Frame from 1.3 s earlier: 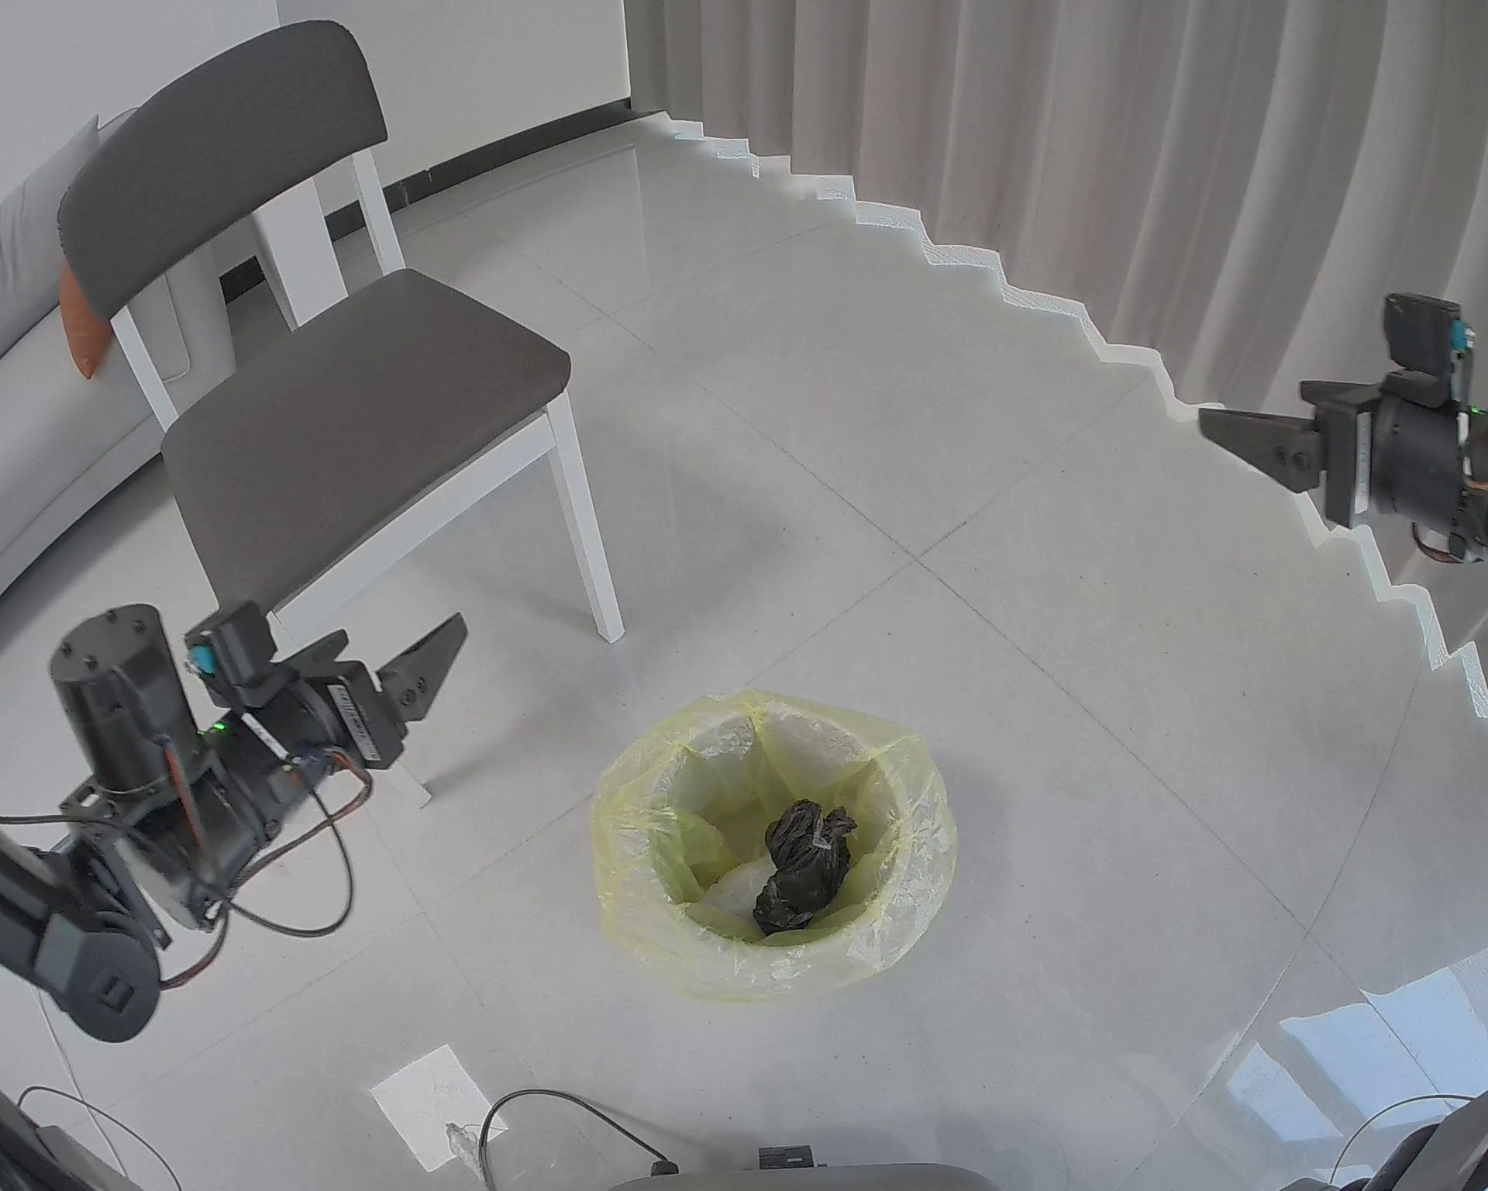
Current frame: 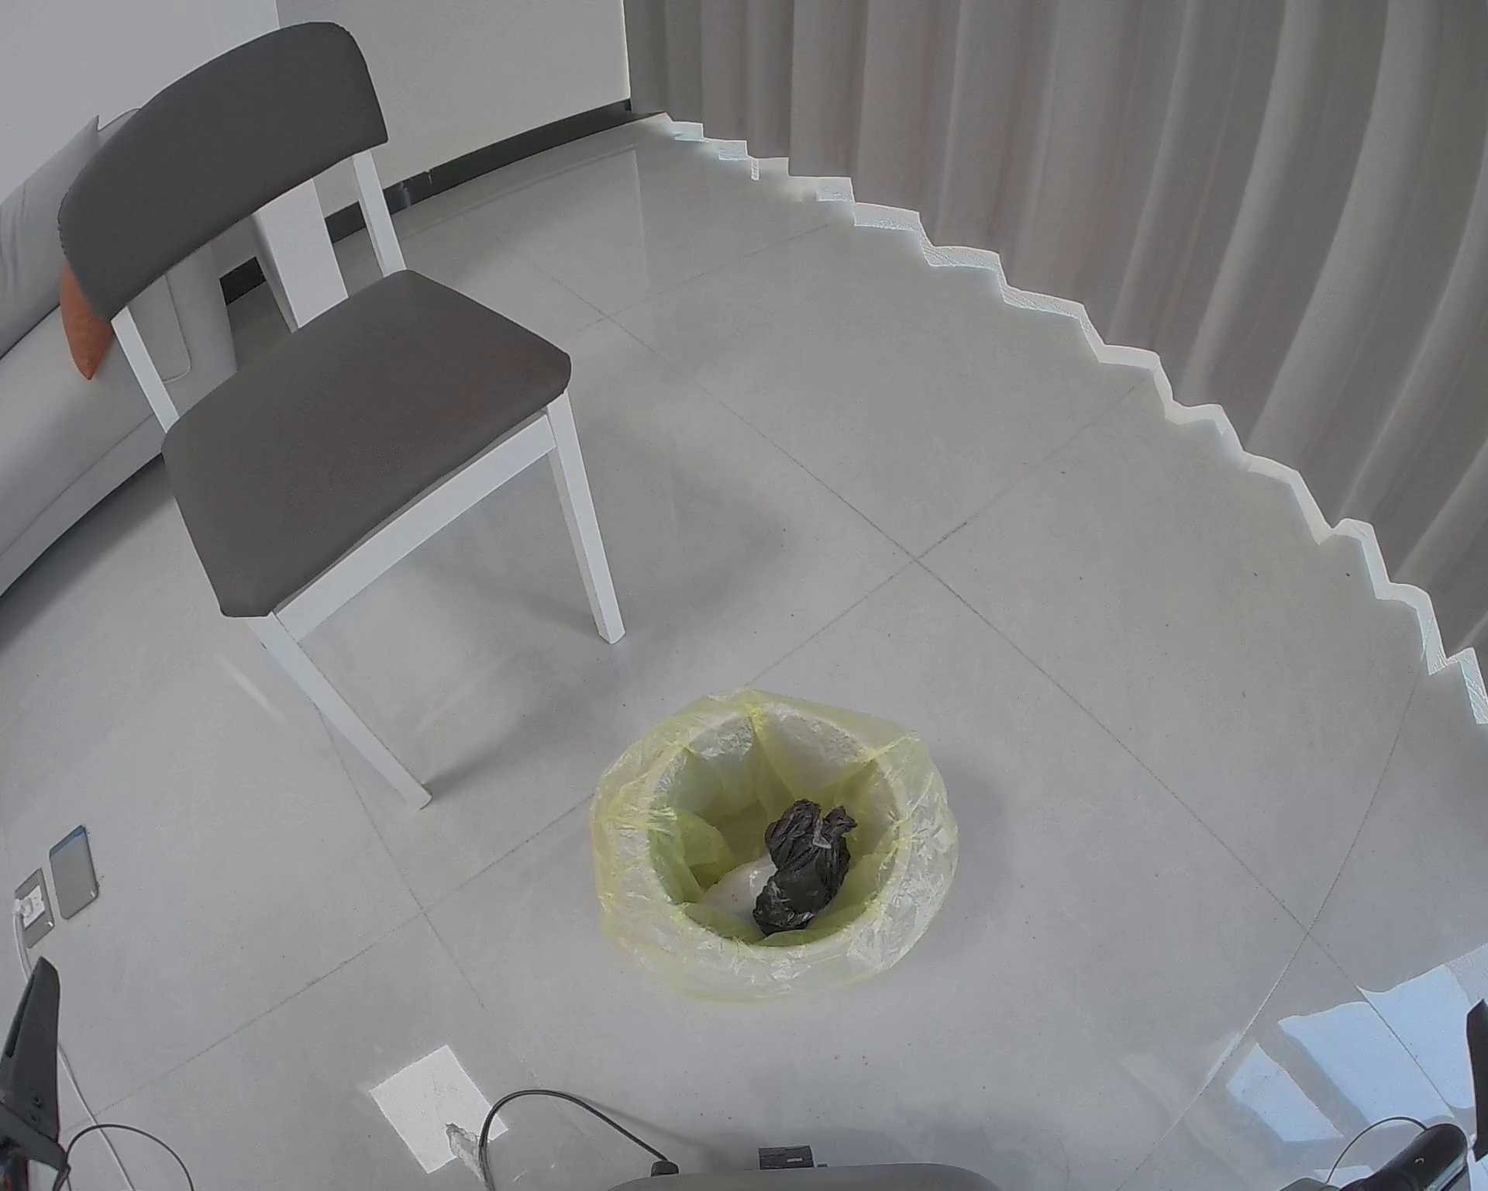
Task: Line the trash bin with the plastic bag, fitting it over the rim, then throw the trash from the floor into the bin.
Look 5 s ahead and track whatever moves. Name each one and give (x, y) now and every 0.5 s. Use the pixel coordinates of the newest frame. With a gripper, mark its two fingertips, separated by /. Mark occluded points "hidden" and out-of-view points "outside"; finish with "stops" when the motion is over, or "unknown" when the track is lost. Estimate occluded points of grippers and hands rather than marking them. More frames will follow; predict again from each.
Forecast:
robot's left gripper: outside/(59, 973) (61, 975)/(150, 1017) (74, 987)/(170, 1030) (72, 990)/(161, 1022) stops
robot's right gripper: (1484, 994)/outside (1411, 998)/(1483, 928) (1407, 999)/(1481, 933) (1403, 1003)/(1470, 945) (1387, 1023)/(1458, 956) (1388, 1022)/(1458, 955) (1432, 967)/outside (1397, 1007)/(1480, 935) (1426, 974)/outside (1435, 965)/outside (1400, 1001)/(1479, 945)

